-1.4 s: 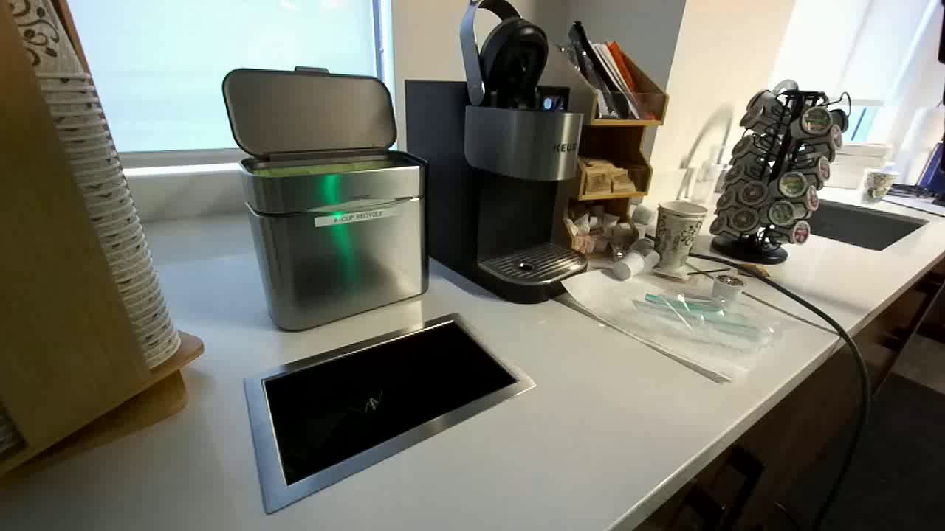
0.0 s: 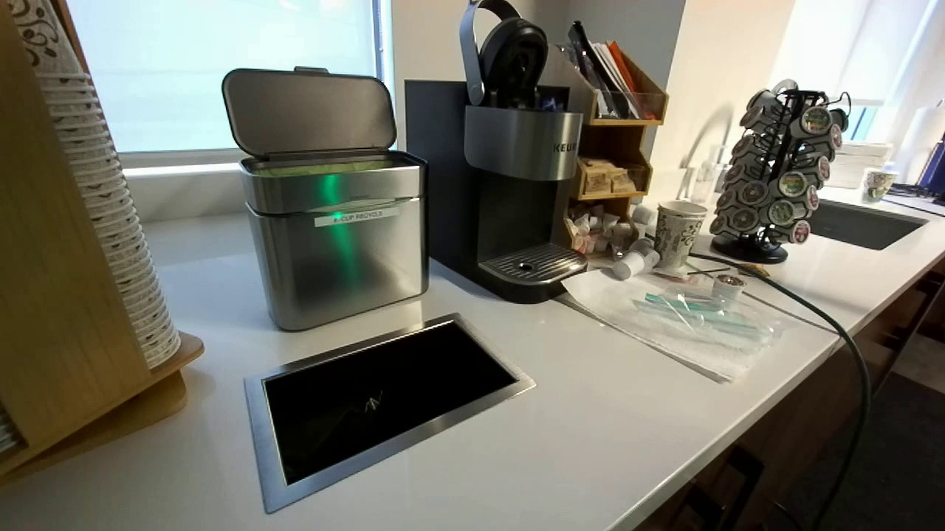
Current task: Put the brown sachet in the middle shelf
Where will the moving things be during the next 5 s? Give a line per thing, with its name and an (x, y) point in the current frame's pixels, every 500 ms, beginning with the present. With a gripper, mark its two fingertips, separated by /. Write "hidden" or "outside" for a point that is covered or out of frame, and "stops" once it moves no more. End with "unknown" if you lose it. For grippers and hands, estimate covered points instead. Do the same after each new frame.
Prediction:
gripper: outside outside outside outside outside outside (919, 140)/(917, 140) (894, 152)/(893, 153) (854, 177)/(854, 186) (820, 229)/(825, 244) (814, 223)/(822, 241)

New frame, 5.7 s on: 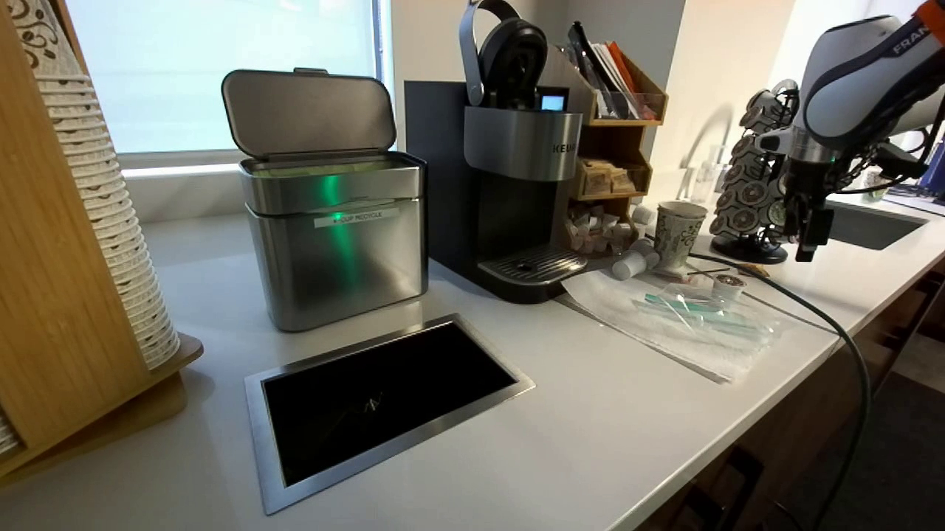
gripper: (789, 237)/(803, 261) (779, 238)/(785, 264) (765, 255)/(765, 279) (770, 264)/(764, 283) (765, 272)/(762, 278) (761, 274)/(761, 274) (754, 244)/(754, 244) (771, 258)/(771, 273) (780, 254)/(780, 279) (765, 240)/(758, 267) (765, 250)/(751, 270)

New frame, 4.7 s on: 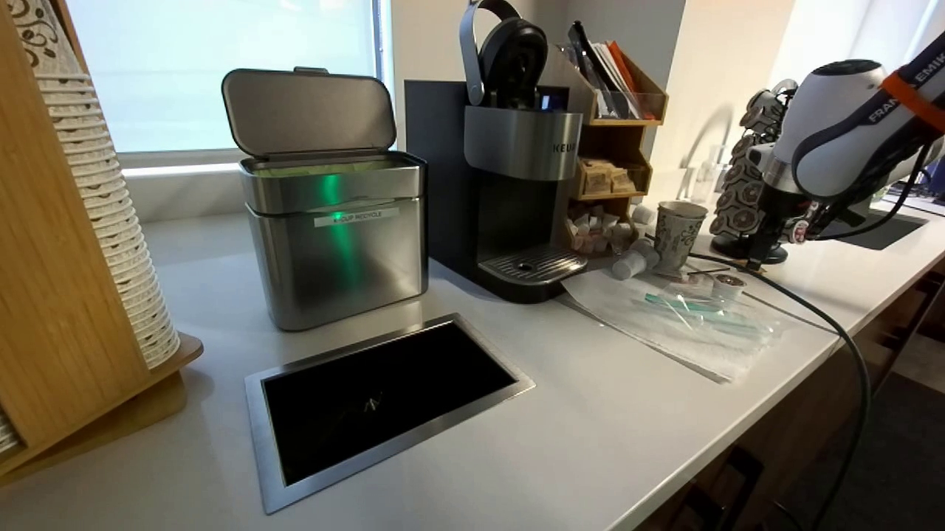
gripper: (763, 243)/(752, 269) (763, 254)/(749, 272) (754, 255)/(740, 272) (748, 258)/(739, 270) (742, 267)/(742, 267) (746, 258)/(743, 260) (740, 260)/(734, 265) (738, 267)/(736, 269) stops

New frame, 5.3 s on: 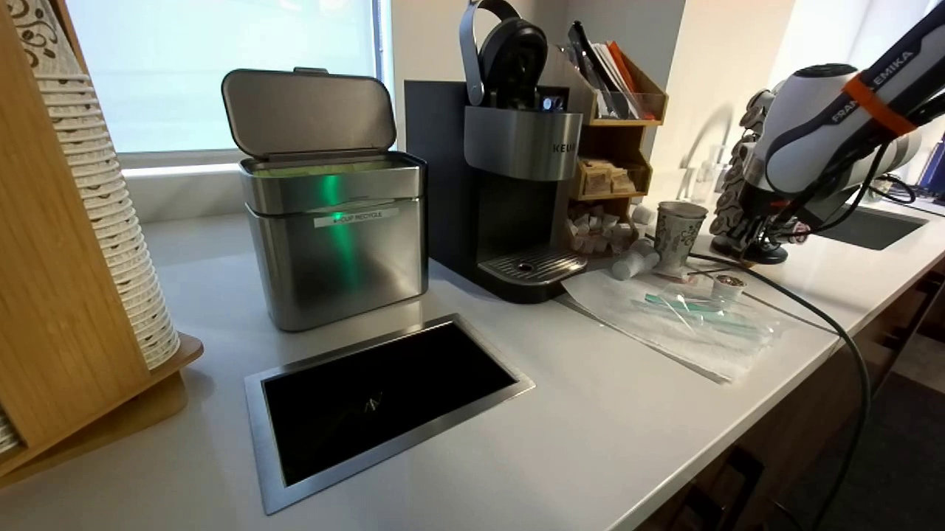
brown sachet: (746, 255) (752, 235) (758, 214) (757, 192) (732, 177) (721, 184) (714, 192) (704, 194) (695, 197) (688, 205) (684, 218)
gripper: (735, 258)/(735, 258) (741, 237)/(741, 237) (764, 214)/(764, 215) (769, 176)/(769, 177) (731, 160)/(731, 161) (736, 170)/(736, 170) (722, 181)/(722, 182) (711, 181)/(711, 182) (702, 183)/(702, 183) (697, 184)/(698, 187) (701, 180)/(710, 200)

